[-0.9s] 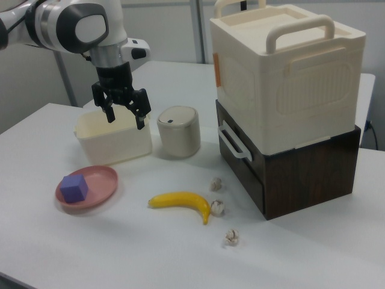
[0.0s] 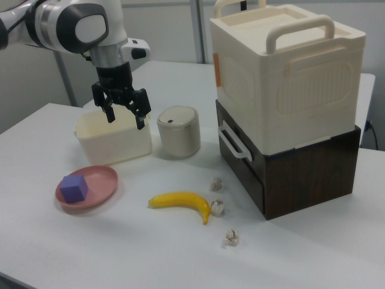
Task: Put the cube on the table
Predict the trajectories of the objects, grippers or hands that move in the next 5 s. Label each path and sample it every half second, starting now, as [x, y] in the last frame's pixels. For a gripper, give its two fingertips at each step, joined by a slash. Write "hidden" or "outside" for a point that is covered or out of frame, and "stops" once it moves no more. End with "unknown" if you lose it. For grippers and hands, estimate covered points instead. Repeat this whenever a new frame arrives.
purple cube: [74, 188] [74, 188] [74, 188] [74, 188] [74, 188] [74, 188] [75, 188] [75, 188] [77, 187] [84, 183] [108, 178]
gripper: [141, 128]/[114, 122] [138, 131]/[110, 126] [121, 141]/[93, 138] [104, 152]/[74, 151] [98, 157]/[69, 157] [93, 168]/[64, 169] [87, 181]/[60, 183] [88, 185]/[61, 187] [88, 187]/[66, 189] [86, 186]/[74, 187] [107, 174]/[95, 174]

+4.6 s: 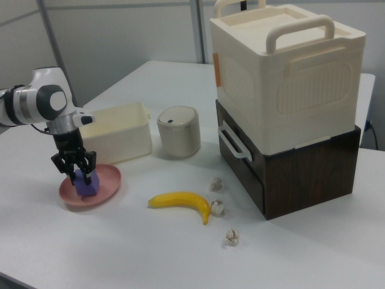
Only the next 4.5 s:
purple cube: [86, 182] [115, 177] [143, 172] [163, 171] [168, 176] stops
gripper: [89, 184]/[77, 185] [116, 170]/[104, 169] [145, 173]/[134, 172] [164, 175]/[150, 172] [165, 169]/[143, 166] [160, 148]/[137, 144] [155, 133]/[132, 128] [142, 125]/[119, 119] stops

